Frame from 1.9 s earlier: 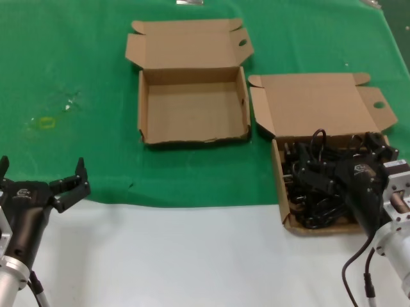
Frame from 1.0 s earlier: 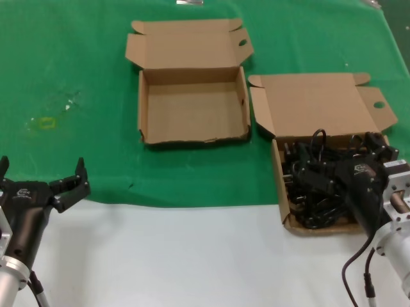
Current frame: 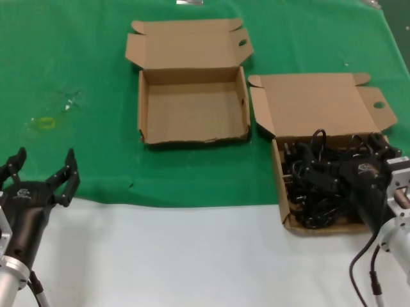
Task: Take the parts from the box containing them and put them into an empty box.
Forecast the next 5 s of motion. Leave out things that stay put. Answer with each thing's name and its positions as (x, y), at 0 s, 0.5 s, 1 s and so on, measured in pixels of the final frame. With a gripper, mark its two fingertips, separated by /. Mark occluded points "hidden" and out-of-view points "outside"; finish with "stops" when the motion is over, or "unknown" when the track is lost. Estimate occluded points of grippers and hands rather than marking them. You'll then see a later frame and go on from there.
black coiled power cable: (329, 164) (329, 164) (329, 164) (329, 164) (329, 164) (329, 164) (329, 164) (329, 164) (328, 162) (327, 155) (320, 134)
robot's left gripper: (17, 157)/(68, 156) (32, 153)/(55, 152) (40, 152)/(48, 152) stops
robot's right gripper: (309, 150)/(370, 138) (305, 146)/(364, 122) (295, 170)/(337, 123) (316, 191)/(331, 129) (345, 204)/(336, 141) (350, 194)/(335, 134) (343, 187)/(329, 132) (340, 181)/(330, 146) (335, 174)/(330, 156) (333, 164)/(331, 154) (331, 140)/(329, 131)

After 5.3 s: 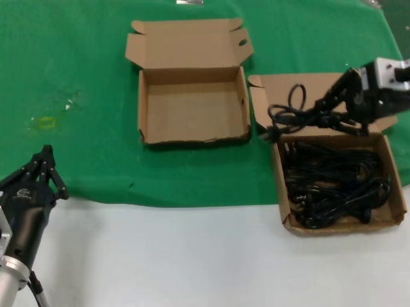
black coiled power cable: (310, 116) (264, 105) (223, 99) (205, 90) (201, 86) (201, 98) (201, 111) stops
robot's left gripper: (42, 152)/(46, 152) (42, 152)/(46, 152) (42, 152)/(46, 152) (42, 152)/(46, 152) (42, 152)/(46, 152) (42, 152)/(46, 152) (42, 152)/(46, 152) (42, 152)/(46, 152) (35, 152)/(52, 152) (23, 155)/(63, 154) (9, 160)/(73, 158)
robot's right gripper: (313, 123)/(312, 113) (265, 107)/(265, 98) (223, 108)/(223, 99) (207, 94)/(208, 85) (201, 90)/(201, 82) (194, 94)/(195, 85) (194, 100)/(195, 86) (195, 109)/(198, 76) (185, 132)/(192, 84) (163, 163)/(185, 111) (166, 168)/(203, 125)

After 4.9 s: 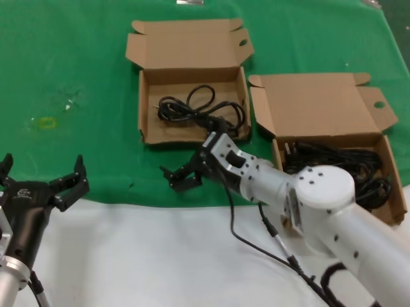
robot's left gripper: (12, 159)/(71, 157) (3, 163)/(77, 161) stops
robot's right gripper: (163, 168)/(197, 123) (192, 163)/(237, 129) (249, 155)/(303, 134) (304, 150)/(366, 137) stops

